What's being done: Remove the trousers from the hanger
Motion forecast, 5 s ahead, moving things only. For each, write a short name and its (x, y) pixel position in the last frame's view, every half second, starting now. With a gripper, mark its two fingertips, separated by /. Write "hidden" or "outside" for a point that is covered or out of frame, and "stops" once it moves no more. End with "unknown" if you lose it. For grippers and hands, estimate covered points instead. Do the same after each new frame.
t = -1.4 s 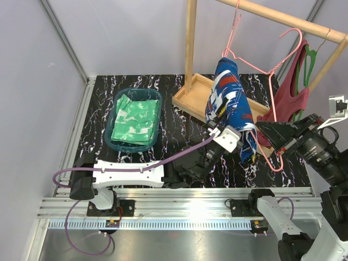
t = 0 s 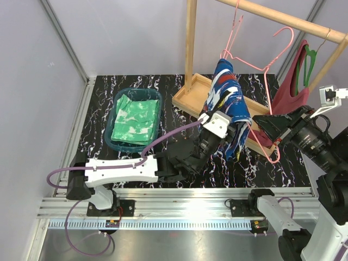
blue patterned trousers: (227, 107) (224, 104) (210, 106) (181, 100) (135, 99) (113, 108) (128, 115) (136, 118) stops
pink wire hanger: (257, 95) (253, 96) (240, 104) (229, 125) (241, 122) (262, 114) (272, 113) (275, 112) (294, 108) (299, 86) (297, 64)
robot's left gripper: (224, 107)/(238, 115) (240, 115)/(240, 115) (212, 102)/(212, 102) (180, 89)/(181, 89) (119, 74)/(120, 74) (107, 88)/(107, 88) (140, 101)/(141, 101) (146, 107)/(148, 107) (140, 109)/(155, 105) (115, 103)/(134, 95) (89, 129)/(111, 122)
robot's right gripper: (256, 115)/(256, 115) (256, 116)/(256, 116) (243, 127)/(243, 127) (231, 145)/(231, 145) (236, 147)/(236, 147) (263, 138)/(263, 138) (267, 142)/(267, 142) (268, 142)/(268, 142) (284, 133)/(284, 133) (287, 109)/(287, 109) (282, 80)/(282, 80)

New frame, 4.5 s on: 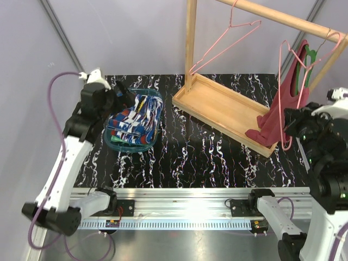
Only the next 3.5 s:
pink wire hanger: (299, 84) (296, 63) (279, 59) (261, 54) (247, 52) (242, 49) (244, 50) (243, 47)
pink wire hanger: (226, 40) (230, 42) (231, 43) (232, 44) (232, 46) (229, 44) (230, 43) (227, 41)
robot's left gripper: (115, 103)/(134, 96) (89, 129)/(111, 122) (86, 134)/(108, 128) (87, 137)/(109, 130) (80, 137)/(103, 130) (64, 150)/(88, 142) (69, 157)/(92, 150) (71, 156)/(95, 150)
robot's right gripper: (287, 109)/(287, 109) (282, 80)/(282, 80) (258, 75)/(258, 75) (238, 67)/(242, 68) (243, 83)/(266, 88) (263, 133)/(287, 131) (265, 147)/(290, 147) (262, 144)/(287, 144)

